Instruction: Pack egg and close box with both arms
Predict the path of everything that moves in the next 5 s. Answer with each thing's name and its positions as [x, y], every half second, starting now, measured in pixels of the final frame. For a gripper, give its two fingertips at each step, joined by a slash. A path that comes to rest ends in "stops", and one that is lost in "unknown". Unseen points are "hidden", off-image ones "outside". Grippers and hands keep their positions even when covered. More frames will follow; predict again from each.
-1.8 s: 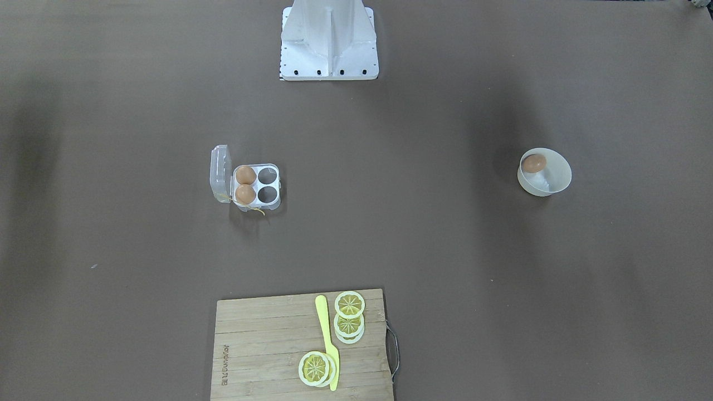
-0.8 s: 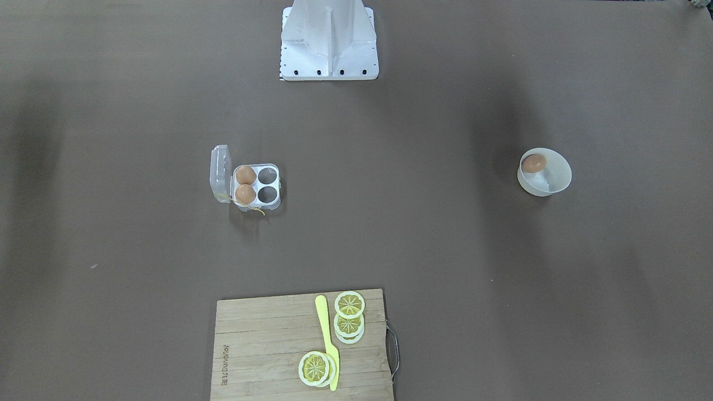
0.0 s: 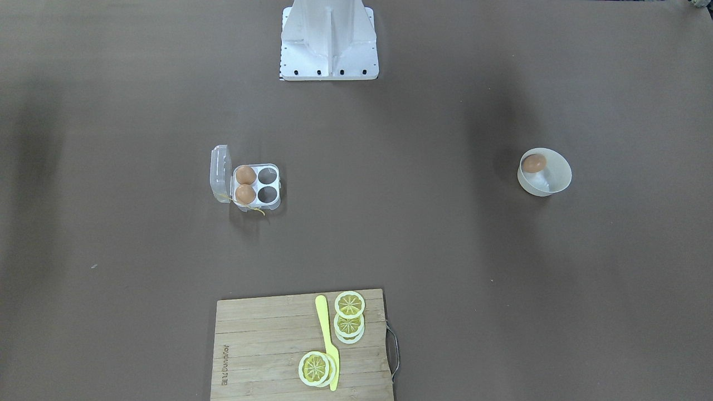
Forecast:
robot's left gripper: outside [707, 155]/[665, 138] [618, 163]/[586, 141] [575, 160]/[550, 139] [571, 168]/[550, 150] [560, 172]/[541, 154] [555, 173]/[537, 155] [551, 173]/[534, 156] [549, 173]/[532, 156] stops

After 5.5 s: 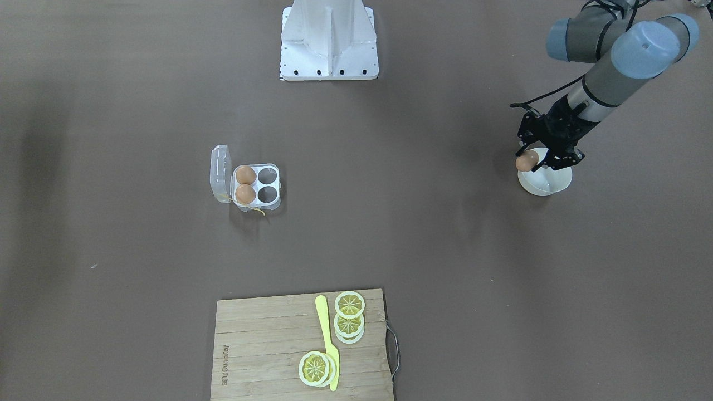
brown egg: [527, 162] [469, 157] [410, 153] [356, 149] [320, 148] [284, 146] [269, 152] [265, 161] [262, 170] stops
robot's left gripper: [531, 169]/[517, 156] [492, 179]/[475, 165] [424, 177]/[407, 163] [366, 153]/[351, 136] [314, 138]/[302, 121] [285, 147]/[274, 130] [273, 165]/[262, 150] [270, 175]/[259, 160] stops
robot's right gripper: outside outside outside outside outside outside outside [11, 178]/outside stops

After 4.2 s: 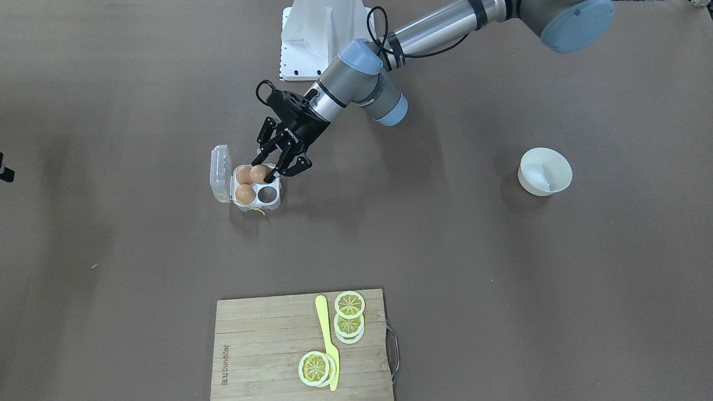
robot's left gripper: [265, 181]/[255, 167] [265, 178]/[255, 164] [266, 176]/[257, 162] [266, 176]/[256, 161] [272, 180]/[251, 150] [287, 196]/[264, 160] [338, 206]/[330, 195] [367, 200]/[366, 199] [368, 197]/[367, 197] [371, 194]/[371, 193] [382, 189]/[382, 189]
robot's right gripper: [13, 179]/outside [14, 180]/outside [14, 179]/outside [14, 179]/outside [15, 180]/outside [43, 191]/outside [105, 193]/[70, 190] [168, 175]/[147, 175] [190, 168]/[180, 168] [196, 168]/[196, 168] [211, 171]/[211, 171]

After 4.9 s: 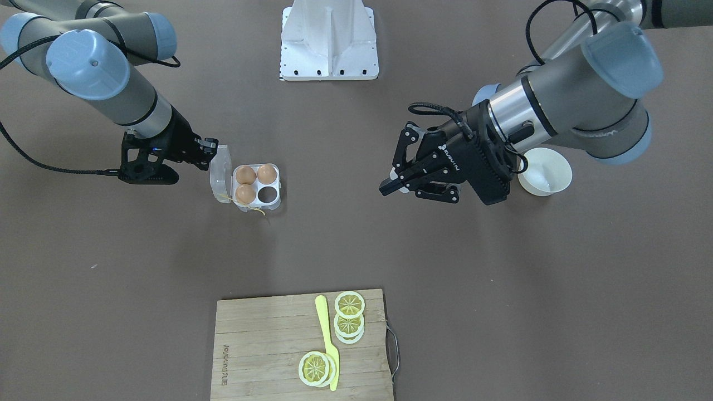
robot's left gripper: [382, 190]/[382, 189] [383, 185]/[383, 184] [383, 180]/[383, 180] [391, 183]/[390, 183] [423, 194]/[423, 194] [580, 210]/[579, 210] [680, 198]/[680, 198] outside outside outside outside
robot's right gripper: [208, 169]/[208, 169] [229, 182]/[229, 182] [252, 188]/[252, 188] [200, 196]/[200, 196] [73, 207]/[73, 207] outside outside outside outside outside outside

